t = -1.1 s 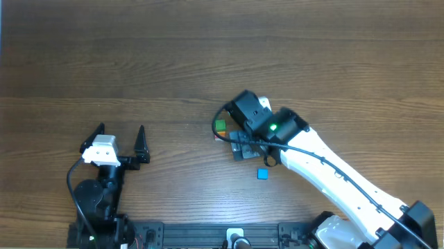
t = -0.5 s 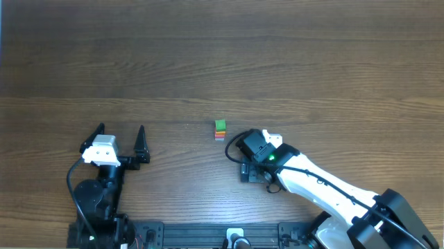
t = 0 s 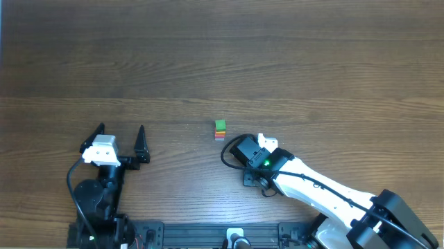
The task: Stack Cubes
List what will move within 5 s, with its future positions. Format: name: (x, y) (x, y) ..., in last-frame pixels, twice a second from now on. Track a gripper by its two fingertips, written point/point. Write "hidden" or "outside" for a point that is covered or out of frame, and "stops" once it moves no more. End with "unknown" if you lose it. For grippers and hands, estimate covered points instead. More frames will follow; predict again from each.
robot's right gripper: (251, 174)/(268, 175) (256, 175)/(267, 176) (260, 173)/(263, 174) (244, 128)/(248, 128) (219, 118)/(223, 117) (216, 125)/(220, 124) (218, 124)/(222, 123) (217, 123)/(222, 123) (218, 123)/(222, 122) (218, 123)/(222, 122) (204, 125)/(237, 120)

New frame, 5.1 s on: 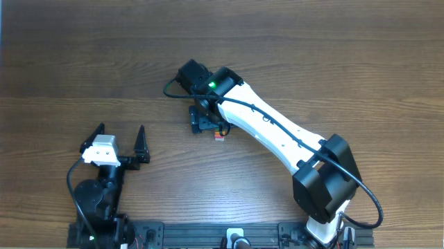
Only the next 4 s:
robot's right gripper: (204, 125)/(237, 120) (205, 109)/(239, 102) (318, 33)/(363, 38) (327, 84)/(371, 88) (319, 110)/(359, 115) (312, 124)/(351, 127) stops

